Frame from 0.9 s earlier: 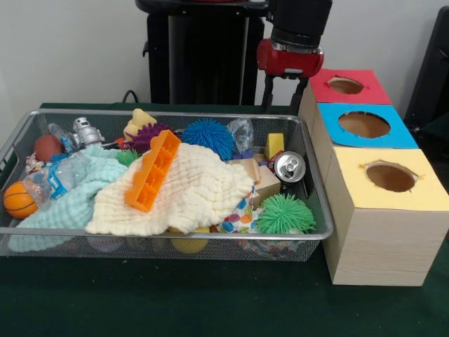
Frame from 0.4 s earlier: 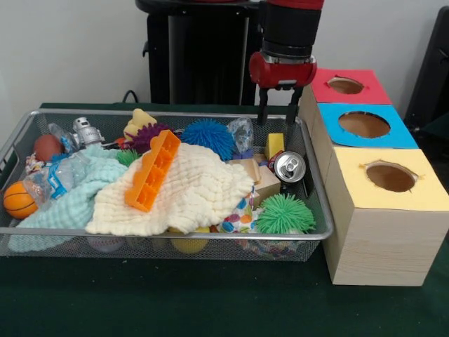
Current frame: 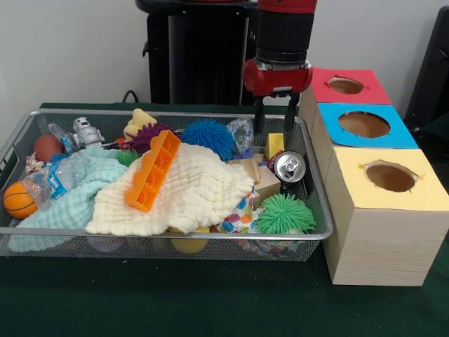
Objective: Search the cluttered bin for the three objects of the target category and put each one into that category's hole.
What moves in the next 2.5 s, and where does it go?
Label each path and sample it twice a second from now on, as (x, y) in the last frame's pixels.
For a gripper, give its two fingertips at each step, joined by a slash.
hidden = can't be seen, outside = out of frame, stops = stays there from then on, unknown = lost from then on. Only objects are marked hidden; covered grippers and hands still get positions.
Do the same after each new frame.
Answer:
cream cloth: (174, 191) (174, 191) (174, 191) (168, 192) (166, 196) (165, 197)
gripper: (281, 130)/(261, 133) (272, 138)/(250, 141) (245, 153)/(221, 157) (217, 177)/(197, 182) (221, 198)/(205, 203) (212, 203)/(203, 205)

